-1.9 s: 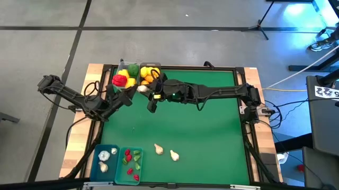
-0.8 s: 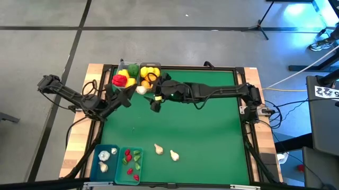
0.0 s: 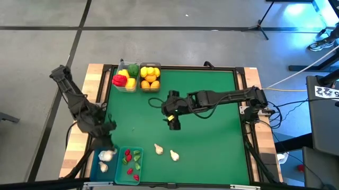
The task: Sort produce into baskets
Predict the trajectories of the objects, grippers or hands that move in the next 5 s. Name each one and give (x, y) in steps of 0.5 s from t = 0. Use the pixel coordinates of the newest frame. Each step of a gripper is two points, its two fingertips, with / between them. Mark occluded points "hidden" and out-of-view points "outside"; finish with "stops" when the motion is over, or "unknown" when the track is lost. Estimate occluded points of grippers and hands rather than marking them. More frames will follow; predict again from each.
white garlic bulb: (158, 149) (158, 149) (158, 149) (158, 149) (158, 149) (158, 149) (158, 149) (157, 139) (156, 112) (153, 104) (153, 104)
robot's left gripper: (116, 149)/(116, 150) (111, 148)/(112, 150) (112, 151)/(112, 157) (126, 147)/(126, 152) (133, 137)/(134, 142) (133, 134)/(135, 139) (133, 134)/(135, 139) (137, 128)/(138, 132) (136, 106)/(135, 103) (142, 100)/(141, 97) (150, 101)/(150, 99)
robot's right gripper: (163, 119)/(164, 105) (163, 119)/(164, 104) (163, 120)/(164, 106) (157, 138)/(162, 126) (153, 152)/(158, 140) (156, 154)/(160, 143) (157, 151)/(160, 145) (155, 146)/(157, 141) (153, 116)/(155, 111) (150, 106)/(153, 101) (150, 106)/(153, 100)

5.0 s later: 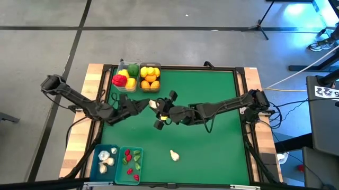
white garlic bulb: (153, 104) (153, 102) (153, 100) (153, 99) (153, 99) (153, 99) (148, 106) (123, 140) (107, 159) (108, 158) (112, 159)
robot's left gripper: (150, 101)/(150, 99) (152, 99)/(151, 97) (152, 97)/(152, 96) (152, 96)/(152, 96) (152, 96)/(152, 96) (152, 96)/(152, 96) (150, 94)/(150, 94) (139, 140)/(138, 141) (108, 157)/(108, 158) (111, 153)/(112, 155) (111, 153)/(113, 156)
robot's right gripper: (150, 106)/(153, 100) (150, 104)/(152, 99) (150, 101)/(153, 96) (150, 100)/(153, 95) (150, 100)/(153, 95) (150, 101)/(154, 94) (152, 108)/(155, 99) (166, 121)/(168, 112) (167, 122)/(169, 113) (167, 122)/(169, 113) (164, 128)/(166, 119)

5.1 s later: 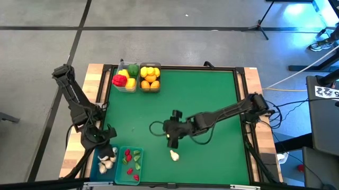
white garlic bulb: (174, 156) (174, 156) (174, 156) hidden hidden hidden (167, 147) (155, 129) (152, 120) (151, 114) (151, 114)
robot's left gripper: (113, 153)/(114, 157) (127, 146)/(128, 148) (133, 137)/(133, 140) (133, 137)/(133, 141) (133, 137)/(133, 141) (133, 137)/(133, 141) (136, 132)/(136, 135) (142, 123)/(141, 124) (147, 118)/(147, 119) (150, 112)/(150, 113) (151, 109)/(151, 110)
robot's right gripper: (163, 133)/(165, 125) (171, 154)/(173, 146) (172, 163)/(175, 154) (171, 160)/(177, 150) (171, 161)/(178, 152) (174, 159)/(178, 154) (167, 151)/(170, 147) (152, 135)/(156, 129) (150, 125)/(153, 120) (148, 119)/(152, 115) (148, 117)/(152, 112)

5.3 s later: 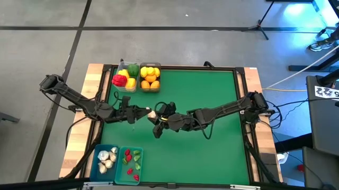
white garlic bulb: (151, 114) (147, 126) (142, 138) (138, 149) (121, 156) (106, 161) stops
robot's left gripper: (151, 110)/(151, 111) (151, 110)/(151, 110) (151, 110)/(151, 110) (142, 144)/(141, 145) (118, 166)/(117, 168) (109, 162)/(108, 164) (107, 155)/(107, 158) (109, 158)/(108, 165) (117, 152)/(113, 156) (105, 110)/(94, 114) (86, 97)/(75, 104)
robot's right gripper: (148, 116)/(152, 112) (148, 116)/(151, 112) (147, 120)/(152, 113) (153, 151)/(155, 141) (168, 165)/(170, 153) (167, 166)/(169, 155) (166, 166)/(169, 155) (163, 156)/(166, 145) (164, 138)/(167, 125) (195, 116)/(196, 101) (227, 97)/(227, 84)

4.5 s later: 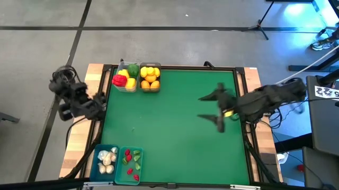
robot's left gripper: (105, 110)/(94, 114) (86, 97)/(75, 104) (84, 108)/(72, 115) (94, 118)/(83, 125) (102, 129)/(92, 135) (105, 131)/(95, 137) (113, 133)/(104, 140) (122, 128)/(115, 136) (124, 131)/(118, 137) stops
robot's right gripper: (195, 116)/(196, 101) (227, 97)/(227, 84) (227, 105)/(225, 95) (225, 109)/(222, 100) (223, 113)/(220, 103) (217, 118)/(214, 109) (215, 120)/(213, 111) stops

